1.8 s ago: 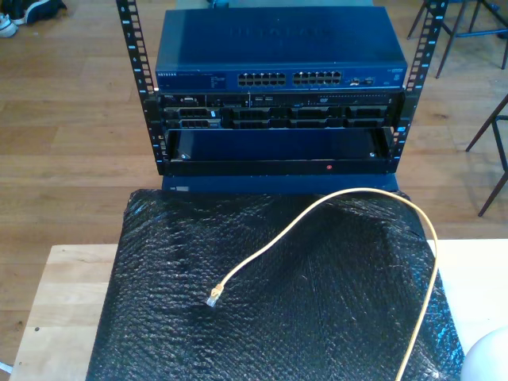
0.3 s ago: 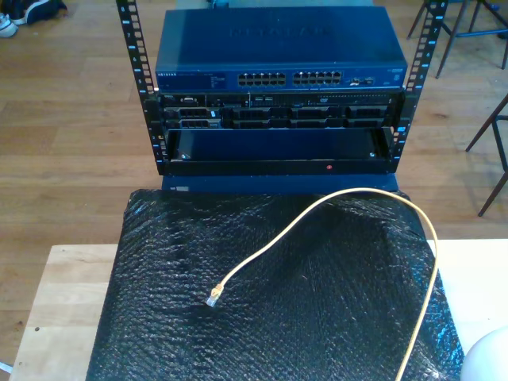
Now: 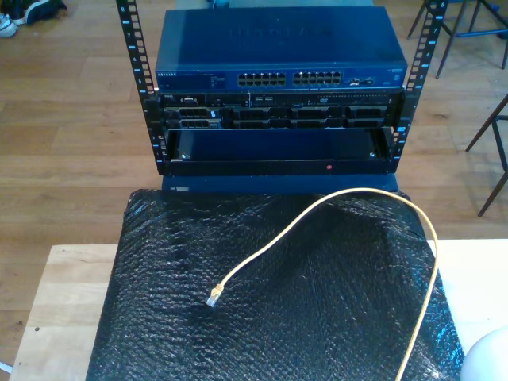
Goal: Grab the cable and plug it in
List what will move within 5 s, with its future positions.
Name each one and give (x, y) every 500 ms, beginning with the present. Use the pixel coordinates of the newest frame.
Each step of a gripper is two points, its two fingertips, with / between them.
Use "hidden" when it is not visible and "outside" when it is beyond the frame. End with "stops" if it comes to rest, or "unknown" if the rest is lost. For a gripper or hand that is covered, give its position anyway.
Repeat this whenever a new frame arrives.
robot's left gripper: outside outside outside outside outside outside (20, 355)/outside (28, 350)/outside (34, 347)/outside (56, 331)/outside (66, 331)/outside
robot's right gripper: outside outside outside outside outside outside outside outside outside/(502, 164) (474, 201)/(446, 155) (422, 177)/(404, 130)

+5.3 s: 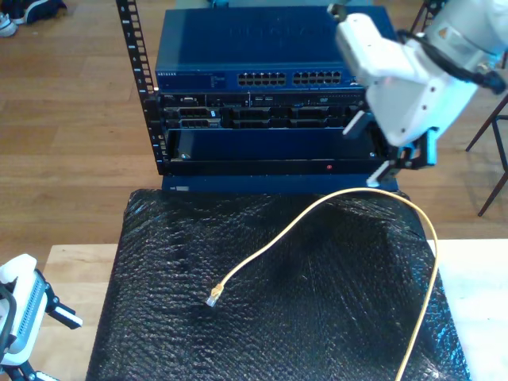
robot's left gripper: (74, 326)/outside (74, 327)/outside (76, 329)/outside (77, 331)/outside (79, 336)/outside stops
robot's right gripper: (378, 182)/(356, 136) (355, 174)/(326, 132) (332, 183)/(291, 149) (298, 214)/(258, 183) (243, 258)/(204, 230) (240, 280)/(203, 251) (245, 292)/(208, 265) (245, 296)/(210, 271) (246, 296)/(216, 276) (245, 291)/(219, 274) (241, 292)/(211, 275)

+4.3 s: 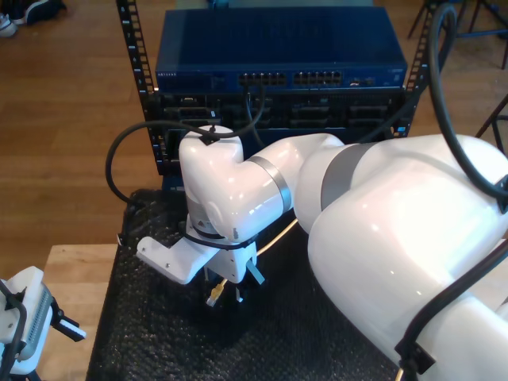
yellow ethernet cable: (365, 190) (365, 190) (365, 190) (365, 190) (365, 190) (365, 190) (365, 190) (365, 190) (373, 191) (385, 193) (418, 209)
robot's left gripper: (78, 338)/outside (78, 338)/outside (78, 339)/outside (78, 339)/outside (78, 339)/outside (78, 339)/outside (78, 339)/outside (78, 339)/outside (78, 339)/outside (77, 335)/outside (107, 323)/(94, 376)
robot's right gripper: (244, 291)/(218, 274) (242, 292)/(214, 275) (241, 292)/(212, 275) (237, 291)/(214, 278) (233, 289)/(214, 278) (232, 287)/(216, 277) (231, 289)/(219, 282) (230, 288)/(220, 282) (228, 287)/(223, 283) (250, 252)/(246, 247) (285, 241)/(282, 235)

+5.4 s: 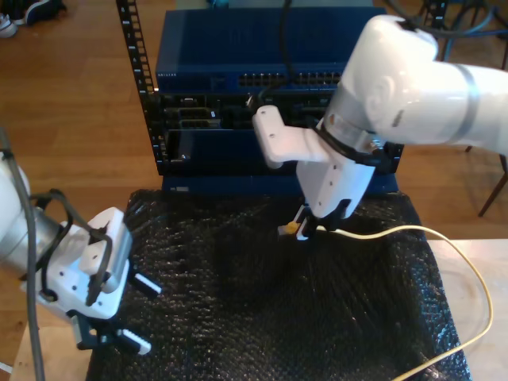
yellow ethernet cable: (437, 234) (444, 245) (441, 248) (434, 241) (428, 235) (423, 230) (422, 229) (419, 229) stops
robot's left gripper: (152, 294)/(142, 344) (189, 278)/(180, 327) (227, 248)/(220, 294) (257, 205)/(254, 250) (282, 167)/(280, 214) (295, 135)/(296, 184) (318, 111)/(317, 161) (323, 111)/(321, 159) (322, 114)/(321, 159) (323, 114)/(320, 157) (324, 119)/(321, 155)
robot's right gripper: (308, 233)/(306, 226) (339, 209)/(337, 202) (359, 179)/(359, 171) (362, 162)/(362, 154) (365, 156)/(366, 148) (362, 156)/(363, 148) (360, 158)/(361, 150) (358, 156)/(359, 148) (342, 160)/(343, 151) (342, 157)/(343, 149) (344, 155)/(345, 147)

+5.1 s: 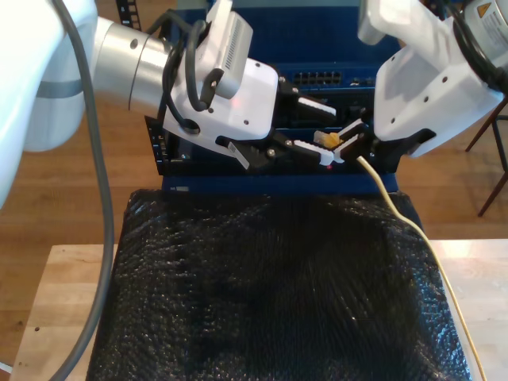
yellow ethernet cable: (416, 227) (418, 226) (418, 226) (418, 227) (418, 227) (417, 228) (416, 230) (412, 236) (407, 242) (403, 232) (404, 224)
robot's left gripper: (324, 120)/(321, 154) (324, 124)/(323, 152) (325, 129)/(324, 148) (325, 134)/(324, 148) (326, 138)/(325, 145) (325, 140)/(324, 147) (321, 138)/(320, 145) (312, 147)/(311, 152) (308, 153)/(307, 157) (300, 138)/(299, 141) (305, 135)/(303, 138)
robot's right gripper: (344, 154)/(345, 145) (350, 150)/(351, 142) (350, 150)/(351, 142) (350, 151)/(351, 142) (350, 151)/(351, 143) (349, 152)/(350, 143) (364, 151)/(367, 95) (375, 146)/(368, 78) (386, 149)/(374, 75) (392, 146)/(379, 66) (385, 172)/(365, 88)

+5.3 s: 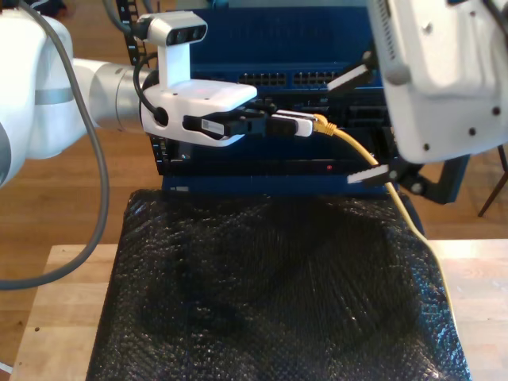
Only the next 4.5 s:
yellow ethernet cable: (410, 222) (408, 221) (406, 219) (405, 220) (404, 221) (401, 216) (404, 211) (411, 211) (406, 214) (405, 215)
robot's left gripper: (307, 129)/(304, 131) (305, 134)/(302, 135) (297, 120)/(293, 122) (295, 133)/(290, 134) (291, 128)/(286, 129) (288, 127)/(283, 129) (282, 117)/(276, 118) (280, 119)/(274, 120) stops
robot's right gripper: (361, 174)/(342, 90) (360, 164)/(345, 74) (365, 144)/(356, 48) (333, 161)/(322, 67) (321, 164)/(312, 75) (317, 149)/(310, 77) (319, 138)/(315, 76) (318, 135)/(314, 86) (311, 137)/(307, 90) (309, 135)/(306, 94)

